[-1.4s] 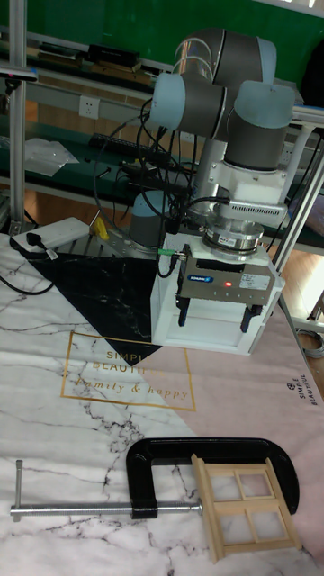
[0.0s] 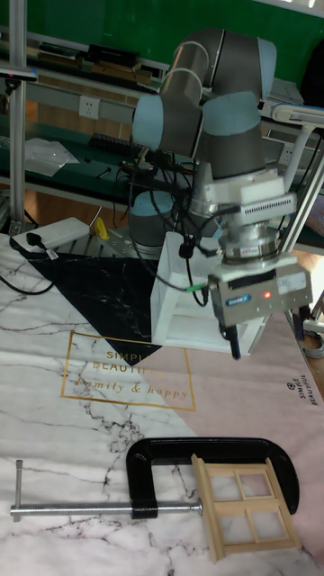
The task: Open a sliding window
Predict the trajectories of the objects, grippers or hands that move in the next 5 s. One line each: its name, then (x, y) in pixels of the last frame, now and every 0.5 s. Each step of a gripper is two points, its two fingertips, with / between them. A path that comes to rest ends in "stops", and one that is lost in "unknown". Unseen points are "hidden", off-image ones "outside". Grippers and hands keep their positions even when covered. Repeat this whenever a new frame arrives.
robot gripper: (237, 359)/(300, 340) (231, 369)/(295, 350) (225, 379)/(289, 359) (219, 388)/(284, 369) (234, 411)/(295, 392) (251, 439)/(310, 421) (269, 467)/(322, 449) (256, 482)/(319, 466) (252, 488)/(313, 474) (255, 488)/(305, 477) (255, 488)/(300, 479)

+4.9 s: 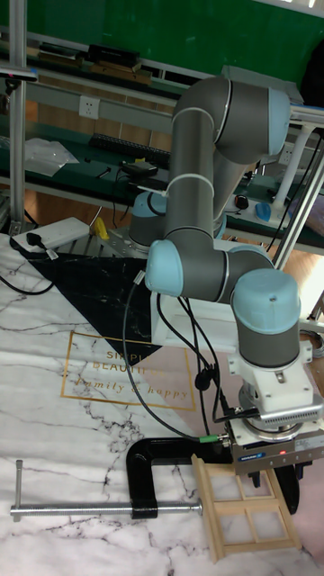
small wooden sliding window sash: (255, 485) (255, 485) (254, 485) (253, 485) (245, 486) (235, 486) (225, 486) stops
robot gripper: (257, 487)/(300, 479) (249, 490)/(301, 480) (245, 490)/(301, 480) (244, 488)/(300, 479) (236, 489)/(292, 481) (224, 489)/(279, 482) (212, 488)/(266, 484) (237, 464)/(282, 460) (239, 461)/(282, 457) (240, 458)/(282, 454) (241, 456)/(282, 451)

